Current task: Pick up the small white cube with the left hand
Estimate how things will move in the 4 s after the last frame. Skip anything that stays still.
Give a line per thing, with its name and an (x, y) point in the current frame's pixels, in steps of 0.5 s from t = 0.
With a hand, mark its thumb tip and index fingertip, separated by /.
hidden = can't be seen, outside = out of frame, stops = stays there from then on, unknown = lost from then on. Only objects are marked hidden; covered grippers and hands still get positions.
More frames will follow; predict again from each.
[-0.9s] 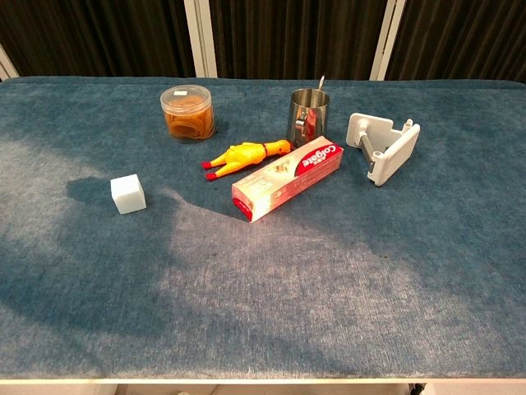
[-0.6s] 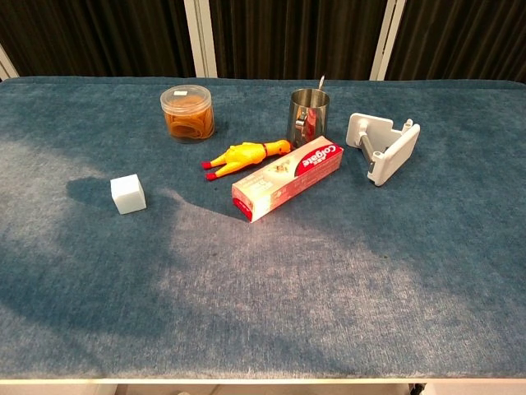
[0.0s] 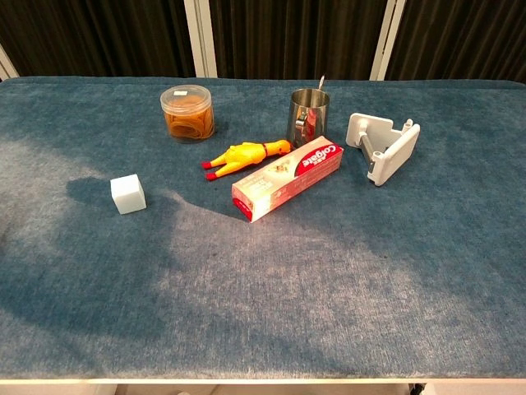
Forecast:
small white cube: (128, 194) (128, 194) (128, 194) (128, 194) (128, 194) (129, 194) (128, 191) (124, 183) (101, 111)
robot hand: outside (6, 186)/(38, 132) (55, 194)/(80, 146) (89, 204)/(110, 157) (107, 209)/(126, 162) (119, 209)/(135, 167) (118, 205)/(131, 176) (111, 193)/(120, 168) (87, 122)/(95, 92)

